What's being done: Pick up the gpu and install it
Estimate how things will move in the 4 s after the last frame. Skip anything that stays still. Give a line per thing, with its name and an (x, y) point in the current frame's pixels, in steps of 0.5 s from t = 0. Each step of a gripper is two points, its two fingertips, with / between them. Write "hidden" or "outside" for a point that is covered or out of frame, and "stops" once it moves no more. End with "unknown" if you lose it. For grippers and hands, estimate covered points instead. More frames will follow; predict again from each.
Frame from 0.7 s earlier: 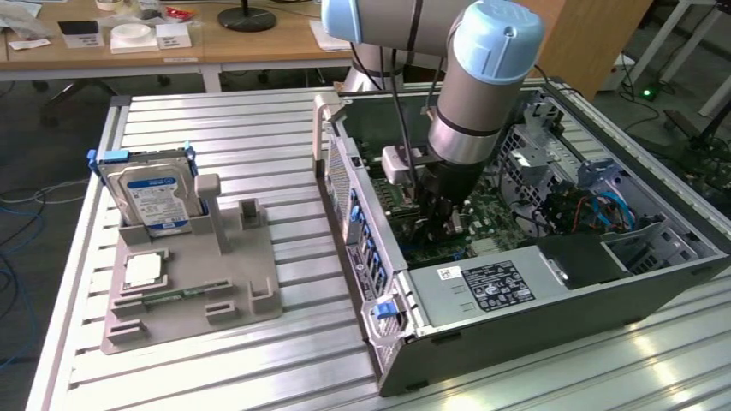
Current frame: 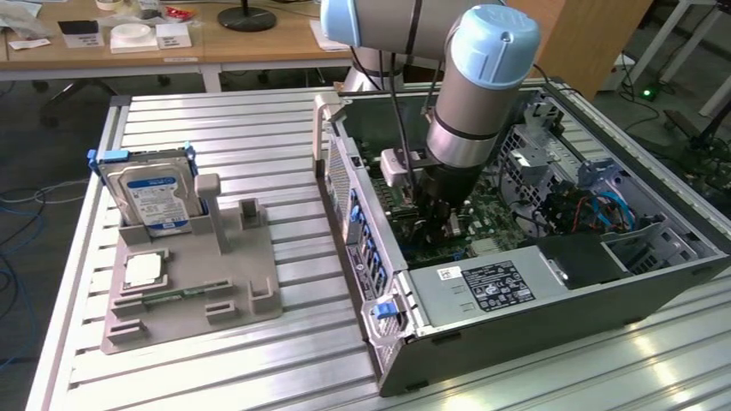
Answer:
black robot gripper: (433, 235)/(431, 228) (434, 237)/(430, 227) (435, 236)/(430, 223) (437, 230)/(431, 216) (440, 224)/(433, 209) (442, 218)/(434, 202) (440, 214)/(436, 205) stops

